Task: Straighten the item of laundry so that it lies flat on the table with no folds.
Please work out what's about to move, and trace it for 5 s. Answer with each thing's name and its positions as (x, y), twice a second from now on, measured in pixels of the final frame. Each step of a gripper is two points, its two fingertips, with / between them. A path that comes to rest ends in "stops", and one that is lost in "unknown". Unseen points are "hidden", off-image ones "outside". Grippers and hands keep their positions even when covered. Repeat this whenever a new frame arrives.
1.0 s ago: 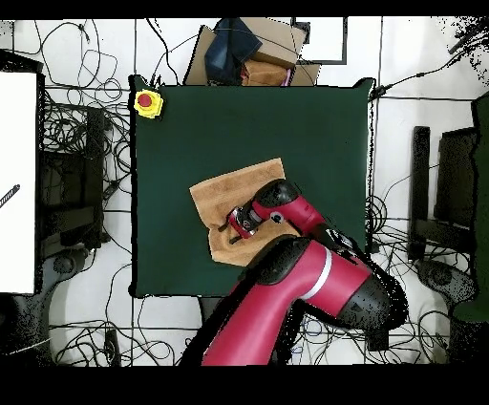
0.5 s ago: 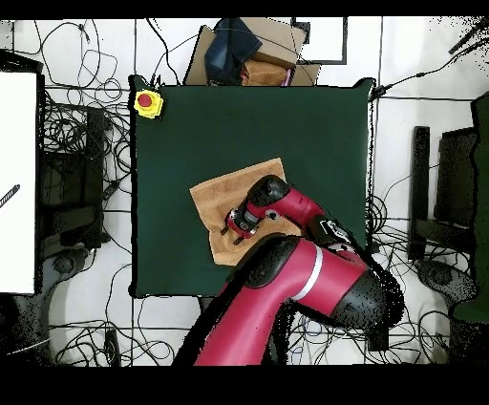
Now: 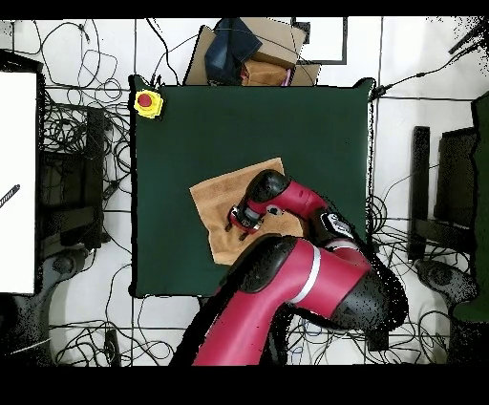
gripper: (230, 230)/(240, 236) (244, 200)/(255, 206) (261, 161)/(272, 167) (272, 149)/(283, 154) (272, 149)/(283, 155) (273, 154)/(284, 159) (282, 149)/(293, 154) (284, 144)/(295, 149) (276, 156)/(288, 162) (280, 146)/(293, 152) (276, 132)/(289, 137)

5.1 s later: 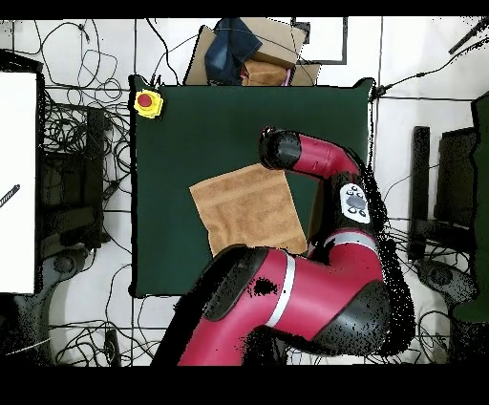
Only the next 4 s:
tan towel: (248, 213) (248, 213) (248, 213) (249, 213) (249, 212) (249, 211) (249, 209) (255, 198) (261, 188)
gripper: (274, 135)/(286, 140) (263, 156)/(275, 160) (264, 164)/(276, 168) (268, 162)/(279, 167) (268, 162)/(279, 167) (274, 161)/(274, 161) (274, 161)/(274, 161) (282, 148)/(282, 148) (306, 123)/(306, 123)

